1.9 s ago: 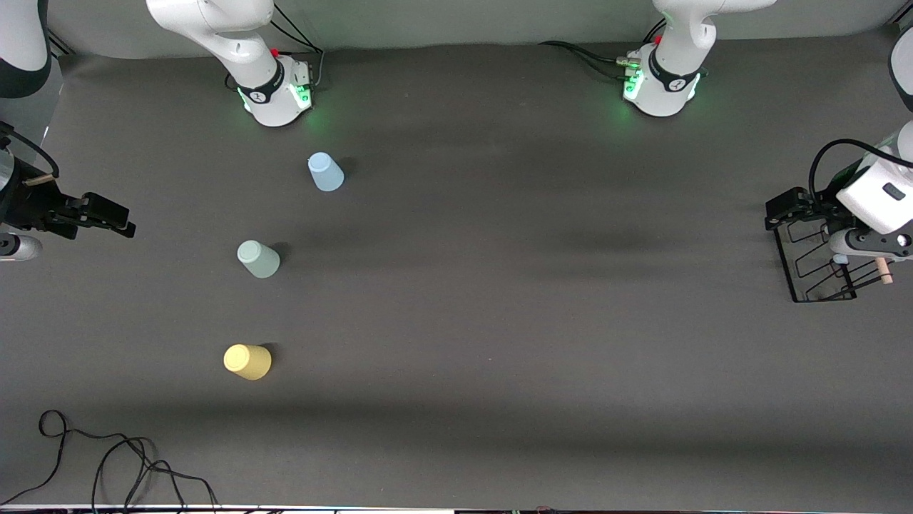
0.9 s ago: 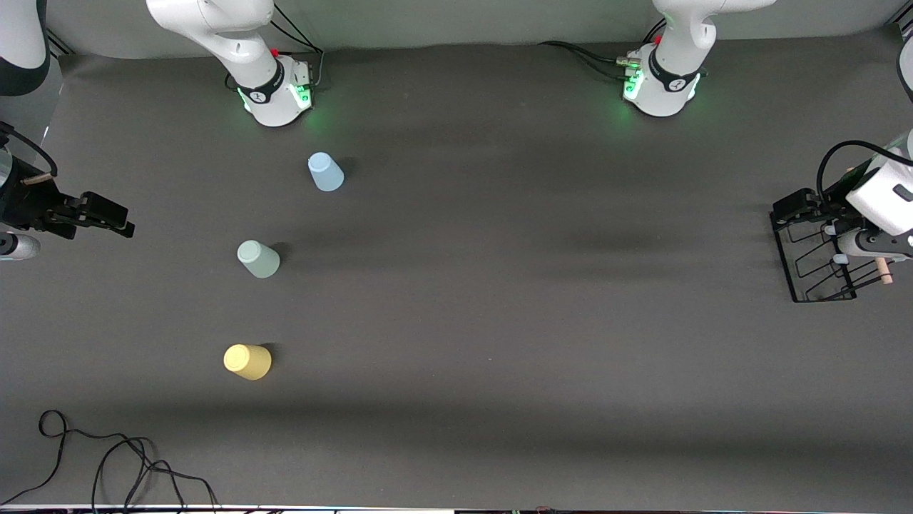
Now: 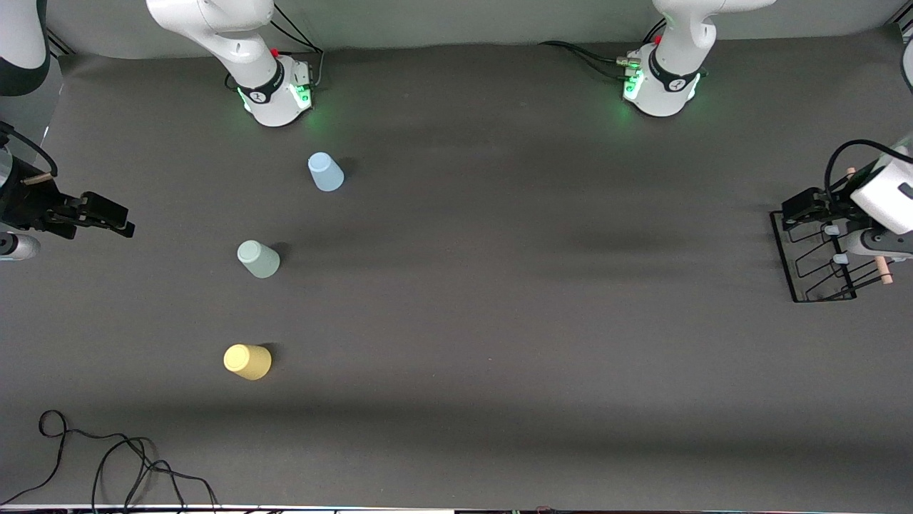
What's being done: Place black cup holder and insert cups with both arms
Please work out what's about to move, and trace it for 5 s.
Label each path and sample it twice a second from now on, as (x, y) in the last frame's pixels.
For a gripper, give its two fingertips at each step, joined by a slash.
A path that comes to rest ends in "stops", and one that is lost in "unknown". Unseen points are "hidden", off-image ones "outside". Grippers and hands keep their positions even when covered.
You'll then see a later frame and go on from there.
black wire cup holder with wooden handle: (833, 246) (833, 246) (833, 246) (833, 246) (835, 245) (841, 243) (836, 250) (772, 264) (659, 272) (555, 276) (477, 261)
robot's left gripper: (787, 226)/(846, 229) (880, 219)/outside outside (870, 237)/outside (854, 239)/(893, 246) (871, 241)/(880, 243) (865, 247)/(874, 249) (803, 263)/(811, 264) (680, 274)/(688, 274) (558, 277)/(565, 276) (468, 258)/(476, 257)

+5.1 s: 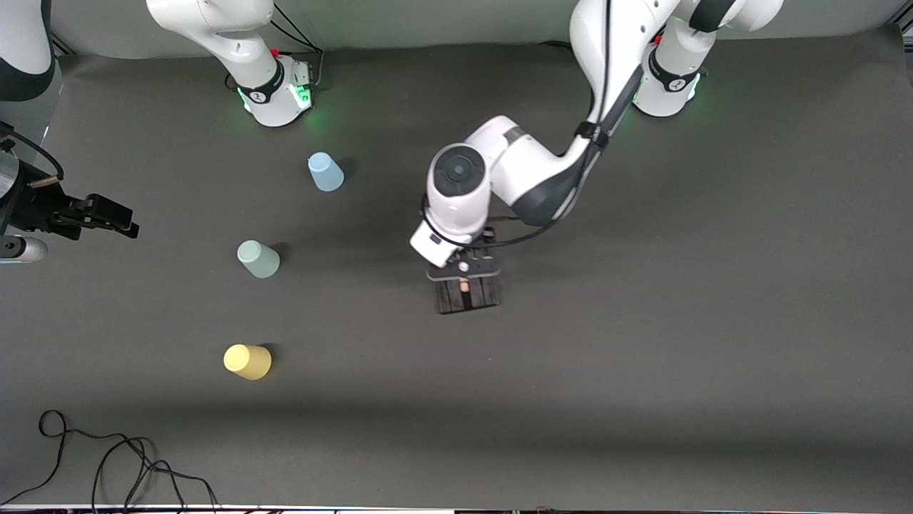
black wire cup holder with wooden handle: (464, 257) (436, 236) (425, 228) stops
pale green cup: (258, 258) (258, 258) (258, 258) (258, 258) (258, 258) (255, 259) (233, 250) (208, 227) (294, 198) (365, 180) (385, 185)
robot's left gripper: (457, 253)/(464, 252) (420, 227)/(427, 226) (413, 229)/(431, 227) (468, 238)/(515, 232) (602, 222)/(661, 221) (713, 231)/(776, 230) (760, 233)/(823, 237) (775, 230)/(838, 233) (782, 218)/(845, 220) (777, 206)/(836, 206) (773, 210)/(831, 211)
robot's right gripper: (81, 235)/(135, 233) (88, 234)/(141, 232) (136, 214)/(186, 209) (158, 223)/(203, 220) (220, 250)/(256, 248) (237, 261)/(269, 259) (230, 260)/(256, 258) (173, 226)/(204, 228) (257, 193)/(285, 208) (360, 166)/(383, 185) (371, 177)/(392, 194)

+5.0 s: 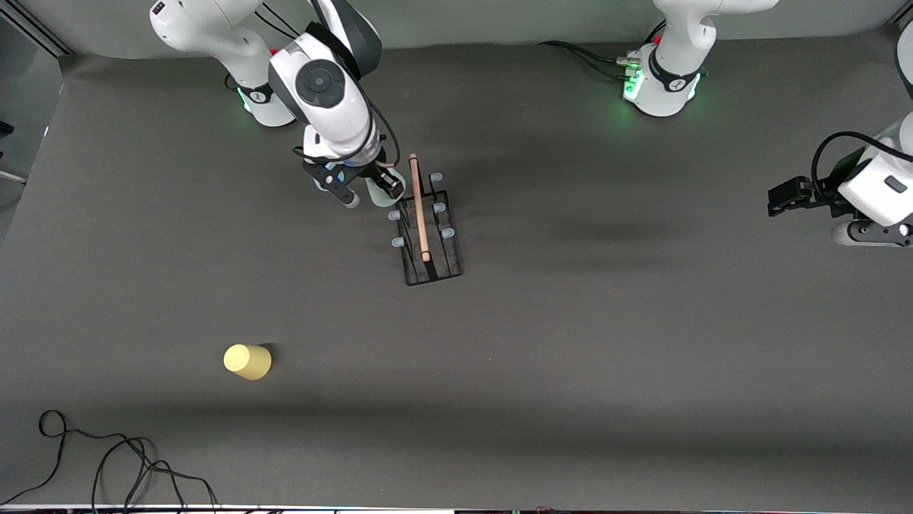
yellow cup: (247, 361) (247, 361) (247, 361) (247, 361) (247, 361) (247, 361) (249, 359) (251, 356) (224, 325) (259, 275) (374, 241)
robot's right gripper: (372, 177)/(393, 194) (384, 187)/(404, 204) (378, 172)/(407, 198) (291, 206)/(332, 225) (155, 298)/(205, 299) (186, 351)/(228, 349) (222, 365)/(260, 363) (233, 365)/(258, 364) (192, 350)/(222, 349) (227, 274)/(256, 284) (365, 224)/(389, 245)

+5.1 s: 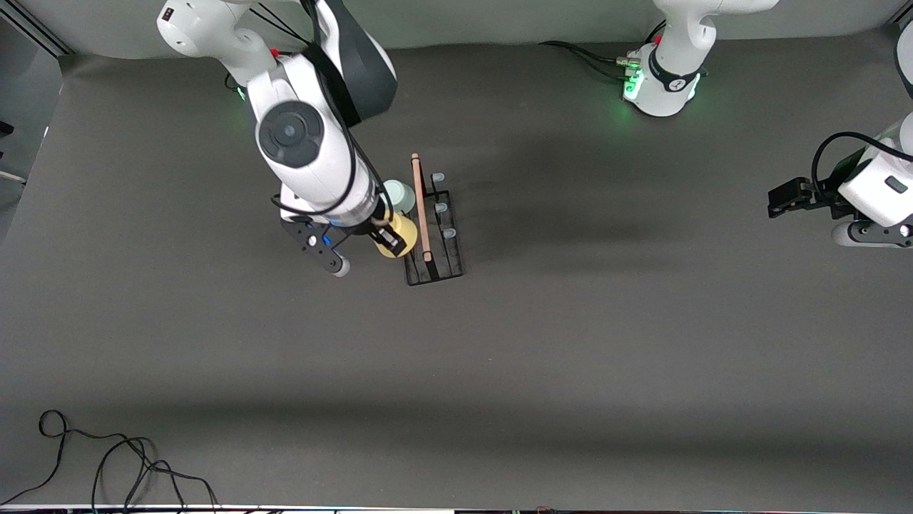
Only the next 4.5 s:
robot's right gripper: (371, 226)/(394, 246) (376, 236)/(397, 256) (378, 243)/(397, 262) (380, 244)/(402, 267) (363, 222)/(395, 252) (279, 207)/(322, 231) (149, 215)/(200, 227) (78, 222)/(130, 223) stops

